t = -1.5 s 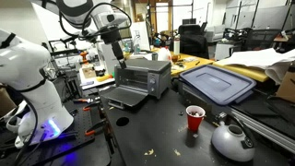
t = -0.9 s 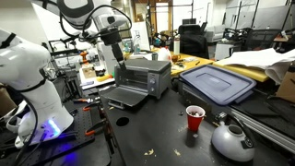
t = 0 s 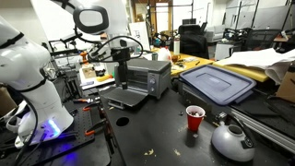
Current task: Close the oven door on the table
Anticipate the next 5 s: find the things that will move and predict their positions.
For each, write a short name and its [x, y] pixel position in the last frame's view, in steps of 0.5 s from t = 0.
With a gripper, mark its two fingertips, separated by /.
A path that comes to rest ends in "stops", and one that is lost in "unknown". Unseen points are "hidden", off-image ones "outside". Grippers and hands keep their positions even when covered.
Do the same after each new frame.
toaster oven door: [124, 96] [124, 96] [124, 96] [124, 96] [124, 96] [124, 96] [124, 96] [124, 96] [124, 96] [123, 94] [124, 90]
gripper: [126, 88]/[126, 81] [125, 101]/[127, 88] [122, 107]/[124, 93] [120, 113]/[123, 98] [122, 111]/[125, 96] [126, 110]/[129, 96] [132, 109]/[135, 96] [133, 106]/[136, 93] [130, 103]/[134, 90] [130, 101]/[133, 87] [131, 94]/[133, 81]

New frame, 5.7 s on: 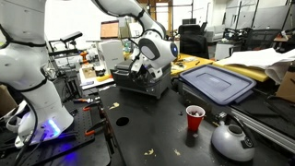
gripper: [132, 81]/[134, 69] [134, 76]/[132, 65] [135, 74]/[129, 67] [135, 70]/[128, 65] [133, 64]/[127, 61] [130, 55]/[125, 53] [125, 49]/[120, 49] [123, 47]/[119, 47] [123, 45]/[119, 46] stops

